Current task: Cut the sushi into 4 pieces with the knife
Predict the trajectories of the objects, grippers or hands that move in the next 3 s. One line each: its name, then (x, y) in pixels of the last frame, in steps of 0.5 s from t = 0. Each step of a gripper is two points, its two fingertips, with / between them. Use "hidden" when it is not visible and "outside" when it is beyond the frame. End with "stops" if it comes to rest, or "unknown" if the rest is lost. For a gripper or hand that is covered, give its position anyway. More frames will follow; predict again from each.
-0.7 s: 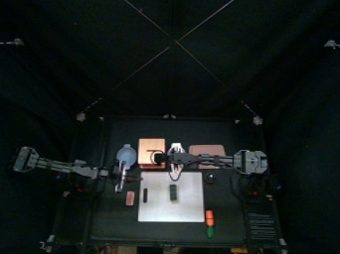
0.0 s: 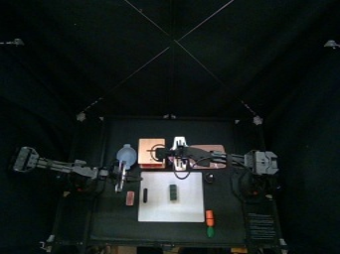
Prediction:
red plastic knife: hidden hidden (170, 166) (170, 169) (170, 174) stops
robot's left gripper: (139, 179)/(139, 179) (139, 177)/(138, 181) (139, 177)/(138, 181) (139, 176)/(138, 180) (143, 172)/(141, 184) (153, 170)/(152, 182) (155, 168)/(155, 180)
robot's right gripper: (177, 156)/(177, 155) (178, 161)/(178, 160) (181, 162)/(181, 161) (183, 171)/(183, 170) (185, 174)/(185, 174) stops

